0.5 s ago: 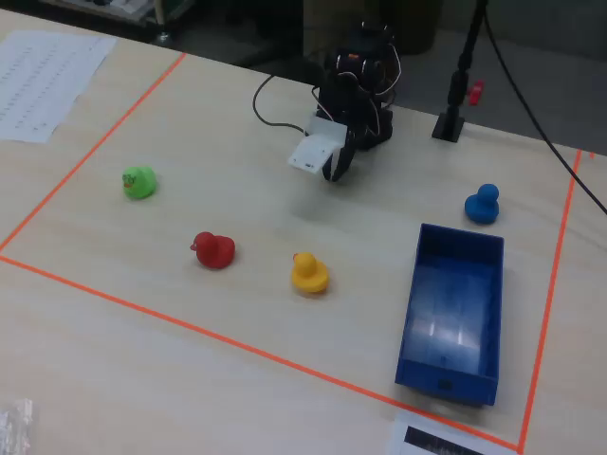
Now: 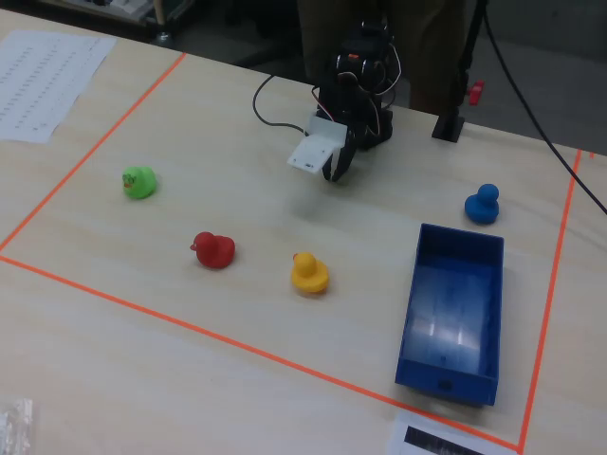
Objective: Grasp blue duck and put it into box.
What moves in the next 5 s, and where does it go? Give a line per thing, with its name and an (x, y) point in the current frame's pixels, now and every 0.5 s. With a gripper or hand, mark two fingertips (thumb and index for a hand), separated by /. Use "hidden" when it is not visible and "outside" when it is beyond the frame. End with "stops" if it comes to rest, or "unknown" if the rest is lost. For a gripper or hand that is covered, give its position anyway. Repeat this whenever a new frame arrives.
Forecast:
blue rubber duck: (482, 205) (482, 205) (482, 205) (482, 205) (482, 205) (482, 205) (482, 205) (482, 205) (479, 207) (466, 221) (452, 234)
black robot gripper: (328, 179)/(334, 181) (328, 179)/(334, 181) (328, 179)/(335, 181) (337, 170)/(352, 173) (349, 159)/(374, 162) (377, 151)/(412, 152) (458, 156)/(500, 151) (477, 184)/(522, 175) (473, 201)/(516, 194) (461, 213)/(493, 211) (449, 225)/(470, 227)
person's hand: outside outside (533, 25)/(541, 31) (524, 22)/(530, 29) (512, 19)/(517, 26) (503, 16)/(506, 24) (503, 16)/(507, 24) (505, 18)/(511, 26) (508, 19)/(513, 27) (523, 27)/(529, 36) (538, 35)/(544, 44)

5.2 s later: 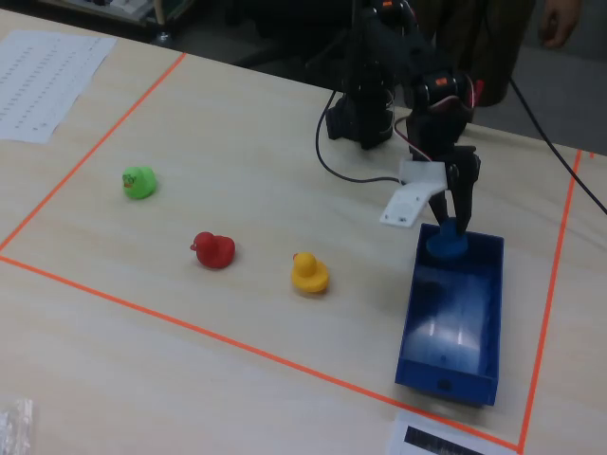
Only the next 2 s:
blue rubber duck: (447, 240) (442, 255) (440, 266) stops
black robot gripper: (445, 229)/(461, 234) (421, 214)/(434, 216) (380, 189)/(389, 189) (331, 172)/(337, 173) (322, 180)/(329, 183)

